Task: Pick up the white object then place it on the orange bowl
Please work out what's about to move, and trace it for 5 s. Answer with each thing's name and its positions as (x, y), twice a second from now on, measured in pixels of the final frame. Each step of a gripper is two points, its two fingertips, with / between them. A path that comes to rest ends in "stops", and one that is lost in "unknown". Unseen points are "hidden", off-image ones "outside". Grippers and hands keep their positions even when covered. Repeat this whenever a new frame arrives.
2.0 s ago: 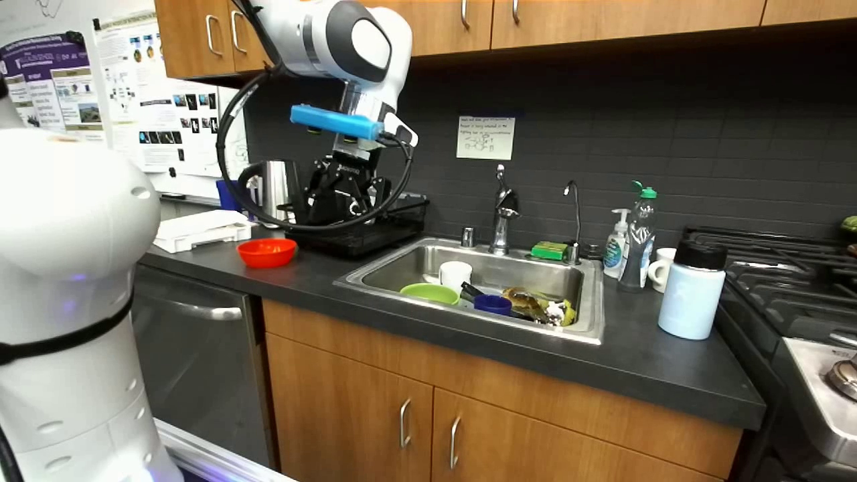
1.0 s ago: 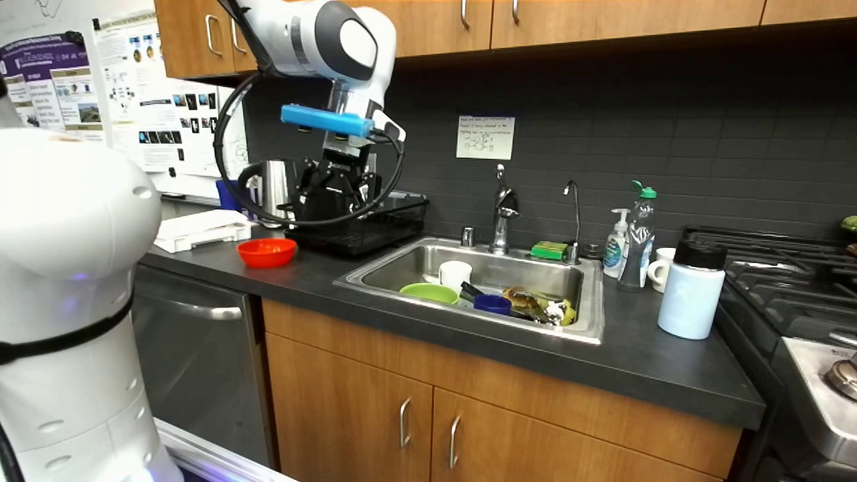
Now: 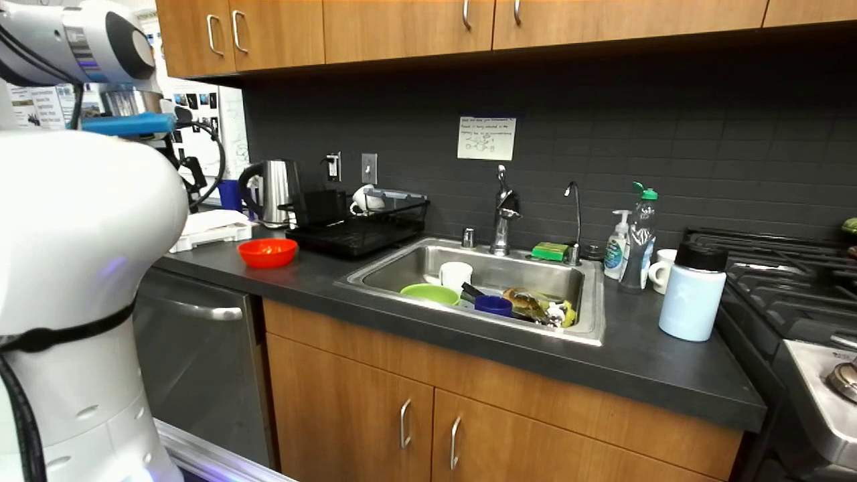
gripper: (196, 216)/(145, 222) (161, 209)/(112, 214) (156, 209)/(114, 206) (181, 200)/(149, 192) (169, 229)/(137, 223) (165, 214)/(133, 209) (178, 200)/(147, 195) (205, 195)/(177, 191) (240, 200)/(216, 197) (244, 207)/(220, 205) (239, 216)/(215, 213)

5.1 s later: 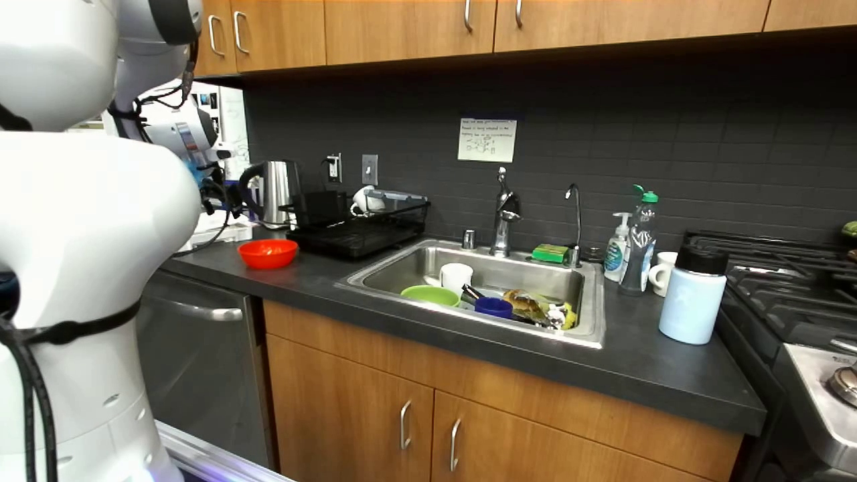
gripper: (238, 218)/(213, 214) (228, 218)/(204, 213) (227, 219)/(203, 214) (212, 228)/(186, 223) (219, 219)/(194, 215) (237, 225)/(212, 222) (235, 230)/(210, 228) (236, 229)/(211, 227) (236, 230)/(212, 228) (231, 233)/(206, 231) (225, 235)/(212, 234)

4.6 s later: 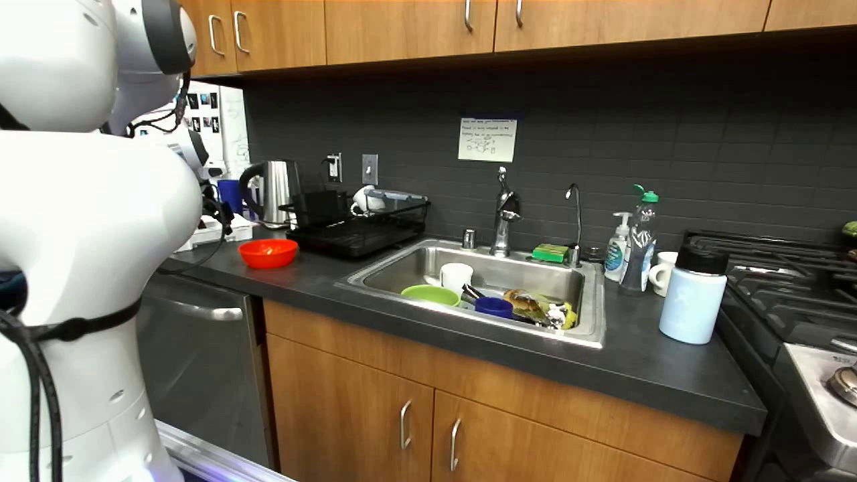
flat white lid: (202, 224) (206, 225) (210, 226) (213, 226) (217, 222) (217, 211) (217, 200) (242, 188) (261, 187) (262, 187) (274, 187)
gripper: (230, 234)/(206, 232) (224, 235)/(214, 235) (231, 235)/(225, 234) (234, 234)/(228, 234) (237, 231)/(232, 230) (231, 225)/(226, 224) (223, 213)/(217, 211) (259, 197)/(253, 196) (284, 200)/(278, 199) (286, 200)/(279, 199) (304, 204)/(297, 203)

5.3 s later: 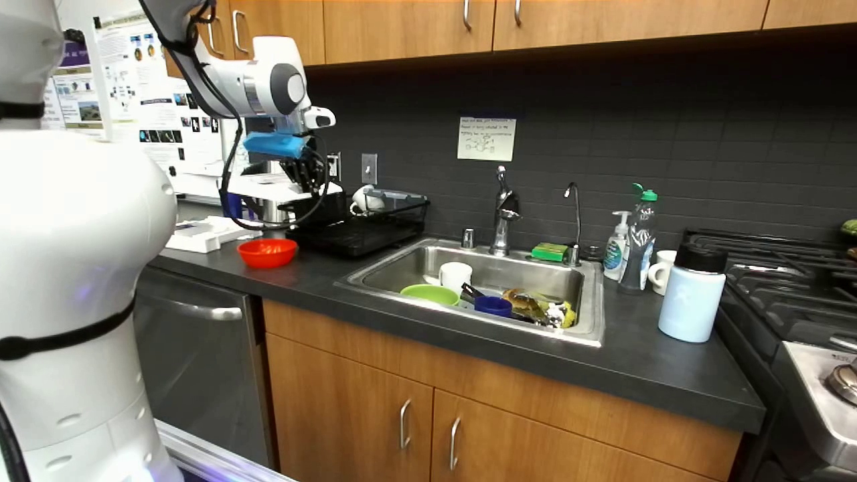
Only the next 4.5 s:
flat white lid: (283, 187) (289, 187) (295, 186) (299, 189) (293, 203) (283, 220) (256, 250) (230, 279) (214, 297) hidden
gripper: (316, 202)/(309, 200) (341, 180)/(335, 179) (340, 195)/(333, 194) (340, 195)/(333, 195) (331, 215)/(324, 215) (328, 224)/(322, 225) (328, 228)/(316, 228) (332, 228)/(305, 229) stops

